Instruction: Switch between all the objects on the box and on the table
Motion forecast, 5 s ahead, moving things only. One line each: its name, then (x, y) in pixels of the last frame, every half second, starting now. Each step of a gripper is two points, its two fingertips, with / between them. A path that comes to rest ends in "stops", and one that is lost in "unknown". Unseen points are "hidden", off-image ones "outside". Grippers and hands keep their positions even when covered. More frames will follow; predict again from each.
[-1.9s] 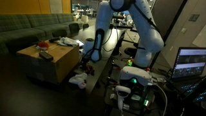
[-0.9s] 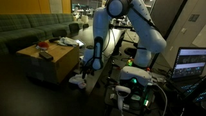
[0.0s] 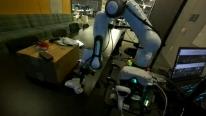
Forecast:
black rectangular eraser: (79, 73) (79, 73) (79, 73) (79, 73) (79, 73) (80, 73) (80, 72) (81, 69) (79, 63) (77, 56) (75, 50)
gripper: (82, 78)/(81, 83) (79, 77)/(78, 82) (80, 71)/(78, 76) (80, 69)/(78, 74) (81, 69)/(78, 74) (82, 70)/(79, 75) (81, 70)/(79, 73) (80, 71)/(80, 72) (81, 68)/(80, 69) (78, 61)/(77, 61) (74, 52)/(73, 53)

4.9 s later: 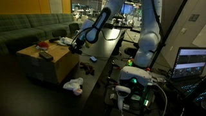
black rectangular eraser: (76, 51) (71, 45) (67, 45) (63, 45) stops
gripper: (74, 53)/(73, 54) (70, 46)/(69, 46) (65, 45)/(65, 45) (62, 47)/(62, 48) (63, 43)/(61, 46) (62, 38)/(60, 42) (57, 36)/(55, 40) (51, 38)/(47, 42) (48, 38)/(43, 42) (47, 39)/(42, 43) (45, 40)/(40, 43)

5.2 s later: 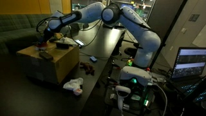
red, black and white plush toy: (41, 46) (40, 45) (41, 44) (43, 42) (47, 41) (58, 36) (72, 39) (86, 46) (90, 53) (85, 60) (81, 67)
gripper: (45, 42)/(40, 45) (47, 46)/(42, 49) (46, 45)/(43, 46) (45, 44)/(44, 45) (49, 43)/(49, 44) (61, 36)/(61, 37) (78, 35)/(79, 35) (94, 43)/(95, 43) (91, 55)/(92, 56) (85, 65)/(86, 65) (83, 64)/(83, 66)

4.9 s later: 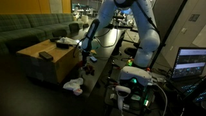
white plush toy: (74, 86) (74, 86) (74, 86) (74, 86) (73, 86) (73, 86) (72, 86) (72, 85) (72, 84) (69, 82) (65, 75)
gripper: (83, 64)/(84, 66) (83, 61)/(83, 66) (81, 65)/(81, 70) (78, 76)/(80, 82) (78, 80)/(78, 87) (78, 80)/(76, 87) (77, 81)/(75, 88) (77, 81)/(75, 88) (76, 83)/(75, 86) (72, 84)/(72, 84) (69, 75)/(69, 76)

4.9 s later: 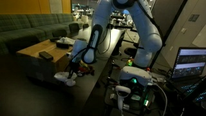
white plush toy: (66, 78) (64, 67) (60, 53) (57, 43) (53, 43) (52, 47) stops
gripper: (69, 78)/(69, 78) (68, 68)/(68, 68) (64, 54)/(64, 54) (60, 43)/(59, 44) (57, 43)/(56, 43) (56, 44)/(54, 46) (56, 39)/(52, 43) (51, 40)/(46, 45) (48, 47)/(42, 52) (50, 52)/(43, 57) (52, 55)/(45, 60)

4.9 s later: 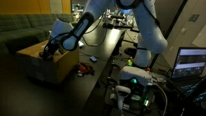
black rectangular eraser: (46, 56) (46, 56) (46, 56) (48, 56) (56, 58) (72, 70) (77, 78) (77, 80) stops
gripper: (52, 55)/(45, 60) (52, 55)/(45, 60) (50, 56)/(46, 59) (50, 56)/(47, 59) (59, 56)/(58, 60) (75, 69)/(76, 73) (80, 75)/(82, 79) (76, 78)/(78, 83) (76, 75)/(78, 81) (80, 72)/(82, 78) (87, 62)/(90, 67)

